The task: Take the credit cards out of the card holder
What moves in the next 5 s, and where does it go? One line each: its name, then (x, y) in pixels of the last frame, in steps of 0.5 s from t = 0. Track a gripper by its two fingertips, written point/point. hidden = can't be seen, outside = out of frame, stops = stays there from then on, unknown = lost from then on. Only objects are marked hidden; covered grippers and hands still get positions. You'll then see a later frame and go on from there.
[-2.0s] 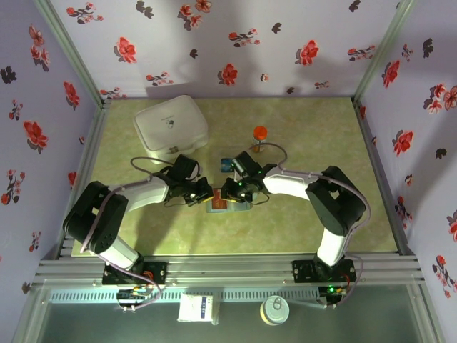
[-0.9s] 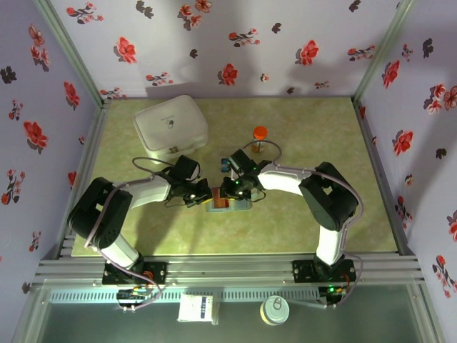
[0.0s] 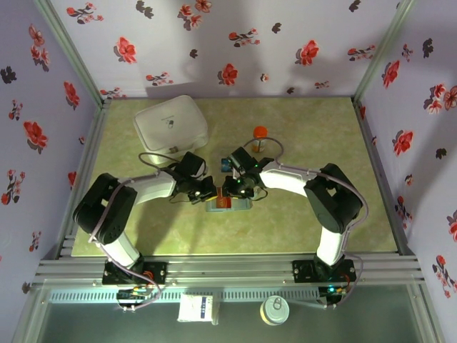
red credit card: (224, 198) (224, 198) (224, 197) (224, 197) (227, 195) (231, 193) (236, 187) (240, 181) (240, 169) (234, 149) (232, 152)
robot's left gripper: (216, 196)/(216, 196) (216, 196)/(216, 196) (216, 196)/(216, 196) (216, 196)/(216, 196) (216, 196)/(216, 196) (216, 196)/(216, 196) (215, 196)/(216, 196) (210, 196)/(211, 195) (206, 196)/(207, 196) (203, 197)/(204, 197) (202, 199)/(203, 199)
robot's right gripper: (225, 195)/(231, 196) (227, 195)/(233, 195) (226, 195)/(231, 196) (227, 194)/(229, 195) (229, 193)/(230, 193) (233, 192)/(234, 192) (236, 188)/(237, 188) (241, 180)/(241, 179) (239, 166)/(239, 165) (234, 144)/(234, 144) (233, 148)/(234, 146)

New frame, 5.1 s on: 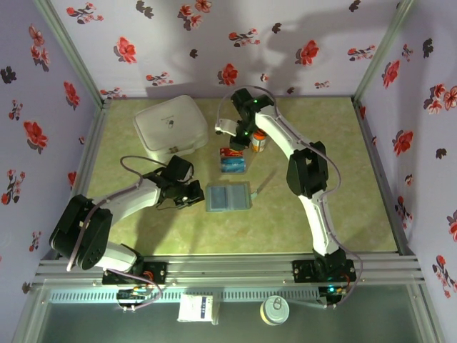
robot's left gripper: (202, 199)/(203, 199) (202, 200)/(202, 200) (203, 198)/(204, 197) (204, 195)/(205, 195) (206, 197)/(206, 197) (207, 200)/(207, 200) (207, 200)/(207, 200) (208, 200)/(208, 200) (208, 200)/(208, 200) (208, 200)/(208, 200) (212, 191)/(215, 190)
robot's right gripper: (233, 149)/(234, 145) (231, 143)/(232, 139) (231, 146)/(234, 143) (227, 160)/(230, 159) (221, 189)/(226, 190) (221, 194)/(225, 195) (220, 195)/(224, 196) (222, 198)/(226, 199) (224, 198)/(229, 199) (228, 198)/(231, 199) (229, 198)/(231, 199)

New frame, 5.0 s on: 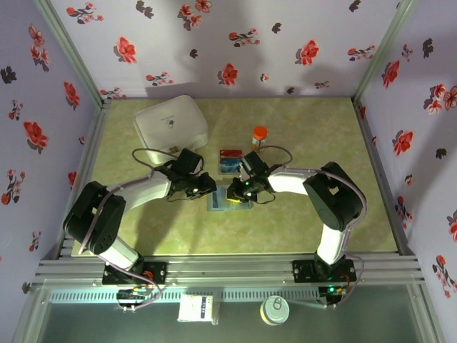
robot's left gripper: (213, 191)/(215, 190) (216, 195)/(222, 192) (220, 195)/(221, 194) (231, 188)/(233, 187) (237, 193)/(241, 191) (238, 191)/(243, 189) (239, 189)/(244, 187) (219, 193)/(224, 191) (213, 196)/(214, 195) stops
robot's right gripper: (229, 198)/(231, 199) (229, 198)/(231, 199) (229, 197)/(232, 198) (238, 187)/(242, 189) (246, 193)/(250, 194) (247, 192)/(252, 194) (248, 192)/(253, 193) (229, 189)/(233, 190) (222, 191)/(226, 192) stops

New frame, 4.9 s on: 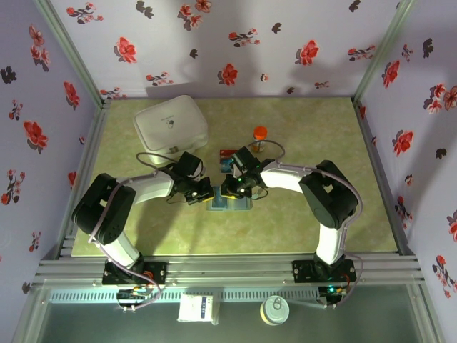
blue credit card: (220, 197) (220, 197) (221, 197) (222, 197) (222, 197) (222, 197) (222, 197) (224, 197) (225, 197) (230, 190) (237, 180)
robot's right gripper: (223, 195)/(227, 196) (221, 195)/(225, 196) (223, 195)/(228, 196) (225, 196)/(230, 197) (228, 196)/(232, 197) (228, 195)/(233, 196) (226, 195)/(230, 196) (226, 195)/(229, 196) (227, 194)/(228, 194) (234, 192)/(235, 192) (240, 184)/(241, 184)

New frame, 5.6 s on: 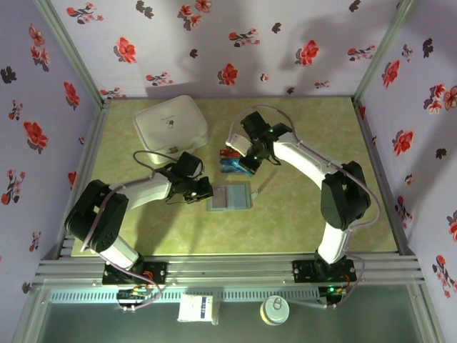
blue credit card: (245, 168) (236, 158) (234, 160) (234, 165) stops
robot's left gripper: (211, 195)/(212, 195) (207, 198)/(208, 198) (206, 199)/(207, 199) (206, 201)/(206, 201) (207, 198)/(208, 198) (207, 199)/(207, 199) (207, 199)/(207, 199) (207, 199)/(207, 199) (208, 199)/(208, 199) (208, 196)/(208, 196) (214, 188)/(218, 186)
robot's right gripper: (244, 165)/(244, 165) (234, 154)/(234, 153) (235, 160)/(235, 158) (237, 161)/(238, 158) (233, 166)/(236, 166) (221, 186)/(225, 186) (219, 191)/(223, 192) (219, 195)/(223, 196) (225, 196)/(229, 197) stops

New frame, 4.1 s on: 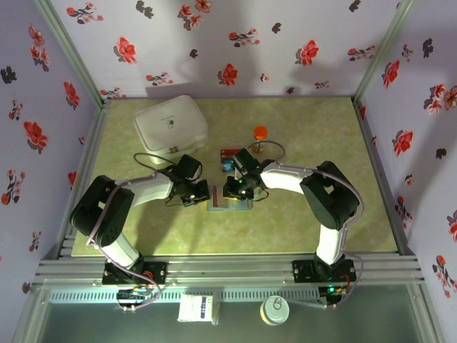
robot's left gripper: (208, 199)/(208, 199) (208, 192)/(209, 192) (217, 189)/(221, 187) (221, 194)/(224, 192) (224, 196)/(226, 195) (228, 195)/(231, 194) (239, 194)/(244, 192) (238, 194)/(245, 191) (219, 192)/(223, 190) (213, 195)/(213, 195) (212, 195)/(212, 195)
robot's right gripper: (226, 196)/(230, 197) (228, 196)/(232, 197) (228, 196)/(232, 197) (228, 196)/(232, 197) (229, 195)/(232, 196) (237, 183)/(241, 185) (246, 183)/(250, 185) (247, 185)/(253, 187) (232, 186)/(237, 188) (224, 194)/(229, 195) (225, 196)/(227, 196)

